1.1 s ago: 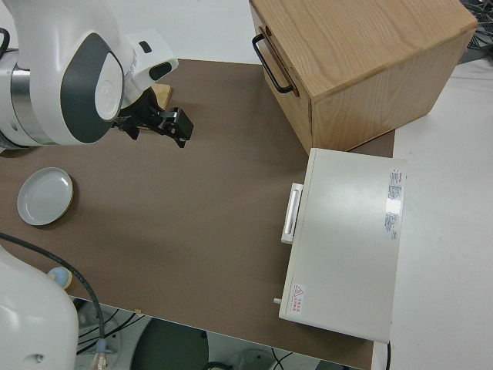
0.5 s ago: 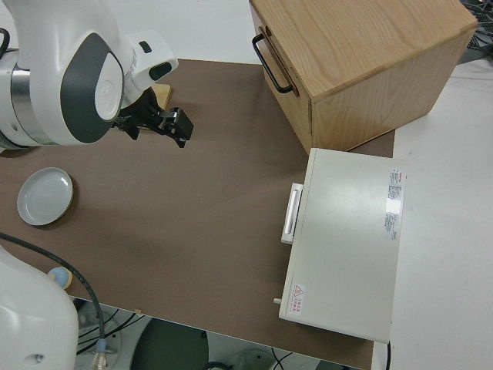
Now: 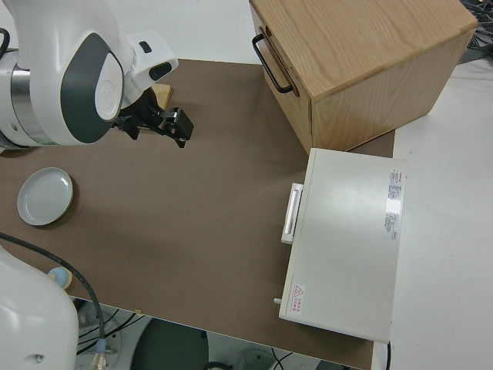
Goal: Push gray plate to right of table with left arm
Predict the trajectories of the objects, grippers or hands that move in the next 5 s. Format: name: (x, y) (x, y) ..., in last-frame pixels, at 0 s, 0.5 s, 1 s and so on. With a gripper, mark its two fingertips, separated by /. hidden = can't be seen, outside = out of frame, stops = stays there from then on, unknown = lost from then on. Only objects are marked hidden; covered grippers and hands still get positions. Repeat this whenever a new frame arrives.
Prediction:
left gripper: outside outside outside outside outside outside outside (28, 187)/(8, 191) (28, 191)/(13, 194) (27, 195)/(18, 197) (27, 200)/(23, 200)

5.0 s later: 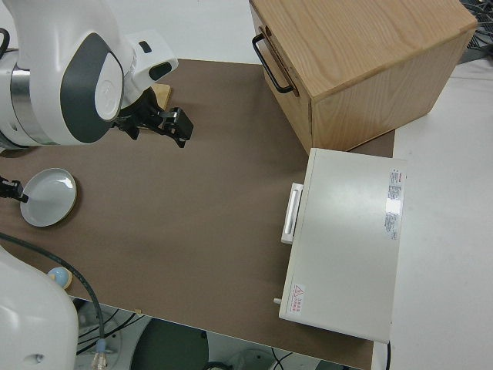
gray plate: (49, 197) (80, 203) (111, 208) (142, 214) (165, 220) (169, 220) stops
left gripper: (27, 200)/(23, 200) (57, 206)/(53, 206) (87, 212)/(84, 213) (117, 218)/(113, 219) (140, 224)/(136, 224) (136, 216)/(124, 221) (128, 208)/(107, 215) (97, 188)/(72, 197) (64, 168)/(39, 177) outside outside

